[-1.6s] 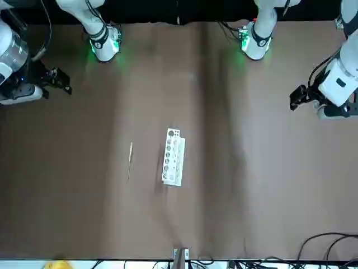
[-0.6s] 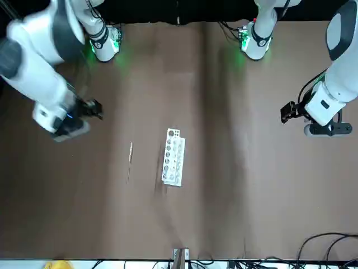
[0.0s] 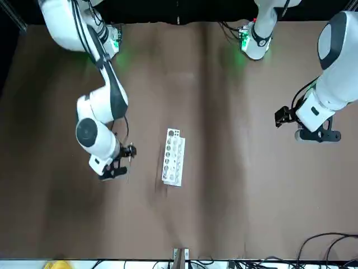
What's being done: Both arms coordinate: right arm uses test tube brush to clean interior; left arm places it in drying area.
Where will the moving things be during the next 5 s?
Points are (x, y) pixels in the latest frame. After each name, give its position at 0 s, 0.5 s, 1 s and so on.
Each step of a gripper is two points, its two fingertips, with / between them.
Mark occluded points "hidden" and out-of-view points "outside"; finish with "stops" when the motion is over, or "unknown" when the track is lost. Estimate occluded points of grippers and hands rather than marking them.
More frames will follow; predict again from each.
thin test tube brush: (130, 161) (130, 161) (130, 161) (130, 161) (130, 161) (130, 161) (129, 161) (125, 156) (122, 153) (127, 155) (142, 159)
left gripper: (134, 157)/(135, 152) (132, 162)/(135, 159) (129, 168)/(135, 166) (127, 173)/(135, 173) (128, 172)/(134, 172) (129, 171)/(133, 171) (129, 168)/(133, 168) (127, 160)/(130, 158) (124, 155)/(127, 152) (130, 156)/(131, 154) (144, 159)/(145, 157)

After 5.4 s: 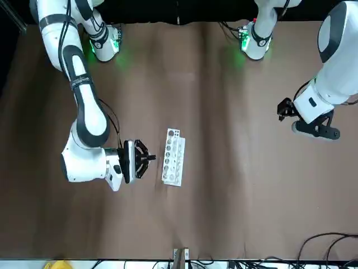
thin test tube brush: (153, 158) (158, 158) (160, 156) (162, 153) (163, 154) (163, 156) (164, 156) (163, 157) (162, 158) stops
left gripper: (156, 159)/(156, 156) (158, 161)/(158, 158) (161, 159)/(161, 156) (163, 154)/(163, 151) (164, 156)/(164, 154) (164, 158)/(164, 155) (165, 158)/(165, 156) (164, 159)/(164, 156) (163, 160)/(163, 158) stops

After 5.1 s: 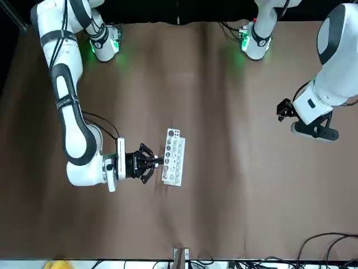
thin test tube brush: (163, 161) (164, 161) (164, 163) (164, 164) (165, 166) (165, 167) (165, 167) (162, 166) (160, 162) (156, 162) (145, 169)
left gripper: (164, 162)/(164, 160) (165, 163)/(165, 161) (165, 164)/(165, 162) (166, 166)/(166, 163) (166, 167)/(166, 165) (166, 168)/(166, 166) (166, 169)/(166, 166) (162, 168)/(162, 166) (161, 163)/(161, 161) (158, 164)/(158, 162) (146, 173)/(146, 170)

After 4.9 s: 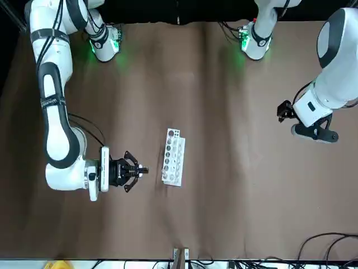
thin test tube brush: (148, 168) (137, 172) (133, 169) (130, 169) (130, 167) (132, 162) (137, 158) stops
left gripper: (149, 171)/(149, 169) (138, 176)/(138, 173) (135, 174)/(135, 172) (133, 175)/(133, 172) (132, 174)/(133, 172) (133, 172)/(134, 169) (138, 169)/(139, 167) (136, 169)/(138, 168) (135, 169)/(140, 168) (127, 169)/(131, 167) (111, 162)/(114, 159)
right gripper: (280, 123)/(302, 124) (280, 123)/(302, 124) (280, 123)/(302, 124) (280, 123)/(302, 124) (279, 123)/(301, 124) (279, 123)/(301, 124) (279, 123)/(300, 124) (279, 123)/(300, 124) (279, 123)/(300, 124) (278, 124)/(300, 124) (271, 126)/(291, 130)

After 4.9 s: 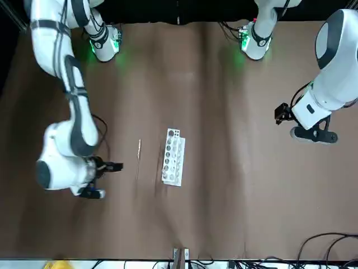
left gripper: (120, 169)/(123, 166) (85, 142)/(87, 138) (60, 119)/(61, 115) (62, 108)/(63, 104) (63, 108)/(64, 104) (62, 112)/(63, 108) (59, 114)/(60, 110) stops
right gripper: (277, 124)/(300, 125) (253, 130)/(268, 142) (230, 139)/(237, 160) (210, 150)/(213, 176) (194, 155)/(196, 182) (181, 156)/(184, 182) (173, 159)/(176, 184) (167, 159)/(169, 182) (164, 160)/(165, 180) (162, 162)/(164, 178) (162, 164)/(163, 177)

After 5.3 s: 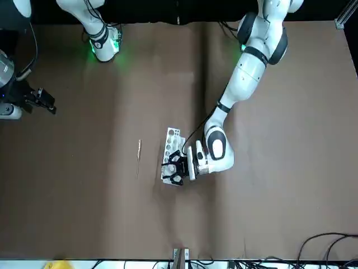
white test tube rack: (173, 157) (173, 157) (173, 156) (173, 156) (173, 157) (173, 160) (172, 164) stops
clear glass test tube: (166, 168) (166, 168) (165, 168) (165, 169) (165, 171) (166, 174) (164, 177) (164, 180) (167, 184) (173, 186) (177, 185)
right gripper: (162, 165)/(163, 178) (161, 165)/(162, 178) (163, 166)/(162, 176) (163, 167)/(162, 176) (164, 169)/(162, 177) (165, 173)/(162, 181) (164, 175)/(161, 183) (163, 178)/(161, 187) (163, 183)/(165, 191) (169, 186)/(172, 193) (174, 187)/(176, 194)

